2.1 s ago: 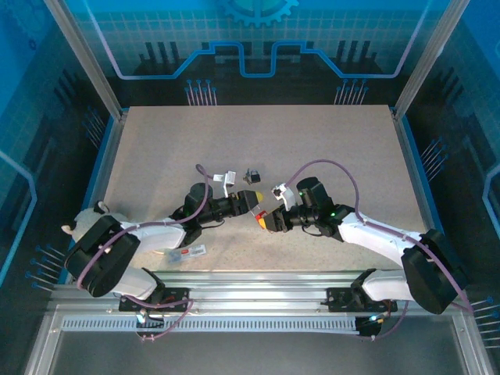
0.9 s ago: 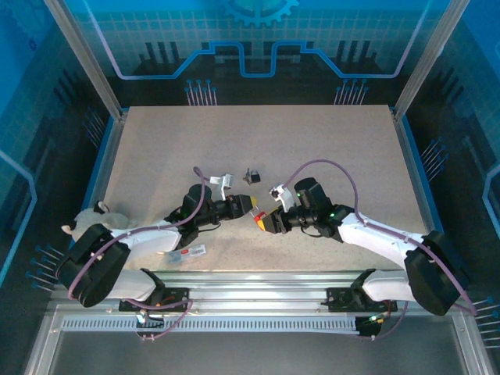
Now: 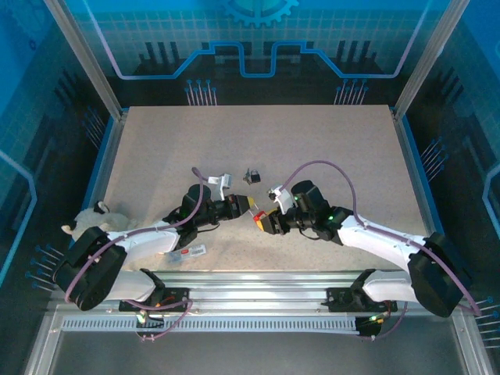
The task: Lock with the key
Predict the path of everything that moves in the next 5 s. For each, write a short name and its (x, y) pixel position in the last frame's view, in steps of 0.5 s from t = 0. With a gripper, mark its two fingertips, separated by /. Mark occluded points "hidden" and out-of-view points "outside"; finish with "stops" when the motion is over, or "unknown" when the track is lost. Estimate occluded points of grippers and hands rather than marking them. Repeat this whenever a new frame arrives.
red padlock: (258, 213) (258, 213) (258, 211) (258, 210) (260, 208) (261, 205) (262, 204) (261, 203) (261, 199) (261, 194) (259, 187)
robot's left gripper: (252, 201)/(253, 201) (252, 200)/(253, 200) (253, 199)/(253, 199) (254, 199)/(254, 199) (256, 198)/(256, 198) (257, 195)/(257, 195) (259, 194)/(260, 194) (257, 192)/(257, 192) (257, 192)/(257, 192) (257, 196)/(262, 195) (242, 199)/(257, 195)
robot's right gripper: (261, 221)/(266, 217) (261, 220)/(266, 216) (260, 218)/(266, 214) (260, 217)/(266, 213) (261, 215)/(267, 211) (263, 211)/(269, 207) (265, 209)/(271, 206) (263, 208)/(269, 205) (262, 209)/(268, 205) (263, 204)/(269, 200) (262, 195)/(268, 192)

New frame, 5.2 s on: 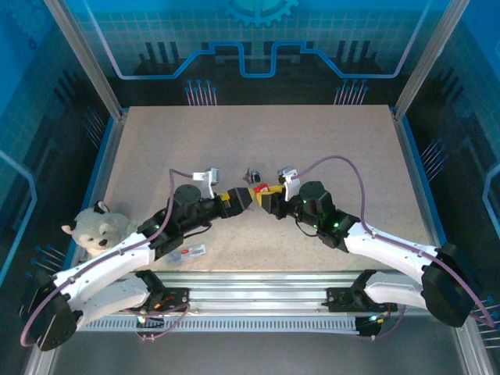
red padlock: (259, 185) (256, 185) (252, 189) (248, 193) (247, 193) (246, 193) (246, 193) (246, 193) (246, 193) (245, 193) (247, 185)
robot's left gripper: (235, 195)/(252, 192) (235, 201)/(253, 197) (235, 203)/(254, 196) (231, 185)/(245, 176) (236, 192)/(251, 183) (241, 200)/(254, 193) (245, 200)/(253, 196) (248, 199)/(252, 197) (249, 198)/(252, 196) (247, 196)/(250, 194) (244, 185)/(247, 183)
robot's right gripper: (261, 193)/(267, 190) (257, 193)/(263, 190) (257, 194)/(263, 191) (250, 202)/(256, 197) (250, 203)/(255, 198) (249, 203)/(254, 198) (248, 204)/(253, 199) (248, 204)/(253, 199) (248, 204)/(255, 198) (249, 205)/(270, 186) (269, 197)/(292, 179)

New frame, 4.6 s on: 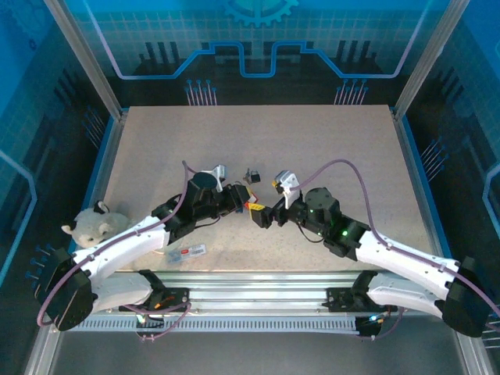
red padlock: (245, 193) (248, 183) (254, 178) (260, 174) (264, 174) (265, 175) (266, 175) (267, 177) (267, 177) (268, 175) (269, 172)
small metal key: hidden (257, 191) (265, 186) (272, 183) (277, 183) (277, 184) (278, 184) (279, 185) (279, 186) (280, 184) (281, 181)
robot's left gripper: (246, 195)/(249, 193) (244, 180)/(247, 178) (252, 173)/(254, 170) (260, 173)/(262, 170) (265, 173)/(266, 170) (266, 172)/(268, 169) (267, 174)/(268, 172) (268, 176)/(269, 173) (268, 176)/(269, 173) (268, 173)/(269, 170) (270, 171)/(271, 169)
robot's right gripper: (251, 204)/(272, 184) (278, 193)/(301, 178) (280, 192)/(293, 185) (274, 195)/(283, 190) (276, 190)/(284, 189) (281, 185)/(286, 186) (287, 182)/(293, 185) (283, 182)/(287, 186) (276, 187)/(279, 189) (275, 183)/(278, 185) (278, 180)/(280, 181)

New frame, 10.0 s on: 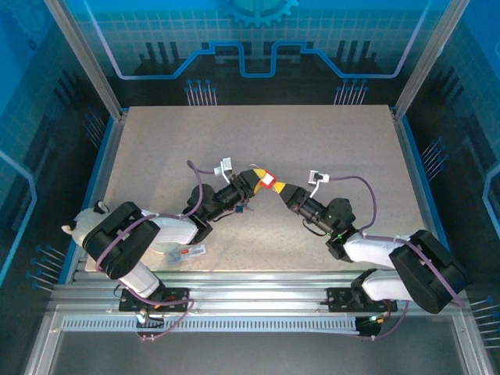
red padlock: (263, 177) (263, 176) (262, 175) (258, 172) (237, 156) (241, 159) (246, 162) (247, 164) stops
small metal key: (276, 186) (276, 186) (276, 187) (272, 183) (254, 162) (259, 165) (263, 170) (263, 172) (263, 172) (263, 173) (265, 176)
robot's left gripper: (263, 173)/(263, 171) (263, 174)/(263, 171) (263, 173)/(263, 171) (260, 171)/(260, 169) (235, 154)/(235, 151) (240, 157)/(240, 154) (245, 161)/(245, 158) (246, 163)/(246, 160) stops
robot's right gripper: (276, 185)/(276, 185) (277, 186)/(277, 186) (278, 187)/(278, 187) (281, 189)/(281, 189) (285, 195)/(285, 195) (280, 187)/(284, 189) (268, 180)/(270, 182) (264, 174)/(266, 176) (263, 172)/(264, 173) (263, 173)/(263, 173) (266, 176)/(266, 176)

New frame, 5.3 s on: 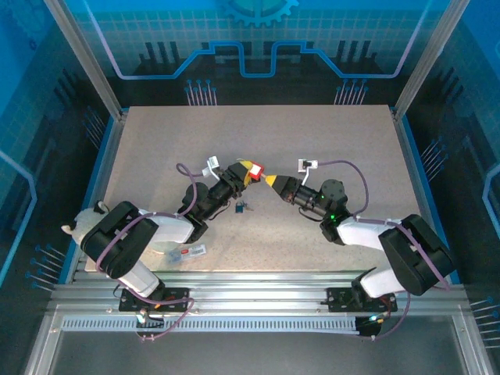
red padlock: (252, 168) (239, 157) (249, 165) (275, 174) (294, 185) (299, 190) stops
small metal key: (268, 178) (274, 186) (297, 181) (318, 186) (325, 190) stops
robot's left gripper: (250, 166)/(249, 163) (237, 155)/(237, 153) (246, 164)/(246, 161) (273, 171)/(275, 169) (293, 189)/(297, 188) (298, 192)/(302, 191) (301, 190)/(305, 189) (302, 190)/(306, 189) (297, 193)/(305, 191) (290, 193)/(302, 191) (280, 179)/(299, 177)
robot's right gripper: (268, 178)/(268, 178) (276, 187)/(276, 187) (295, 182)/(295, 182) (323, 187)/(323, 187) (327, 192)/(327, 192) stops

